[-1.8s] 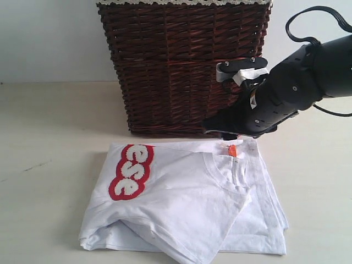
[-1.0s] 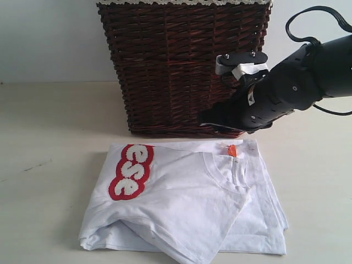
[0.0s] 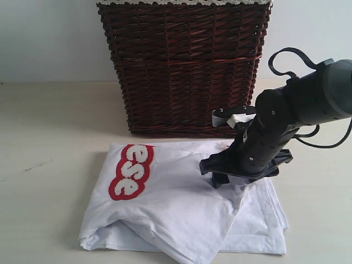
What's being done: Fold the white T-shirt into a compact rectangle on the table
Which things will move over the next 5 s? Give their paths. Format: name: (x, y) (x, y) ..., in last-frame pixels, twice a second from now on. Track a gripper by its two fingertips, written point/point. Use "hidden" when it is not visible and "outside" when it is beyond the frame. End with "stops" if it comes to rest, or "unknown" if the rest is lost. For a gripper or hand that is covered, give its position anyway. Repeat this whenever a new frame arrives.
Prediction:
white T-shirt with red lettering: (184, 199) (181, 199) (184, 194) (252, 181) (250, 187) (250, 190) (249, 190) (240, 191) stops
robot's right gripper: (218, 176)/(252, 172) (221, 172)/(223, 172) (227, 117)/(229, 117) (312, 107)/(314, 106) (307, 122)/(333, 108) (249, 136)/(250, 136) (219, 179)/(220, 179) (194, 165)/(194, 165) (200, 201)/(201, 201) (268, 202)/(268, 202) (262, 156)/(263, 156)

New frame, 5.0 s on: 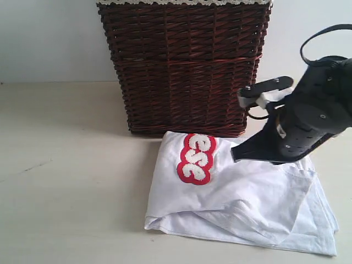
robot's right gripper: (278, 153)/(279, 153) (286, 150)/(286, 150) (316, 30)/(316, 30) outside outside outside outside outside outside outside outside

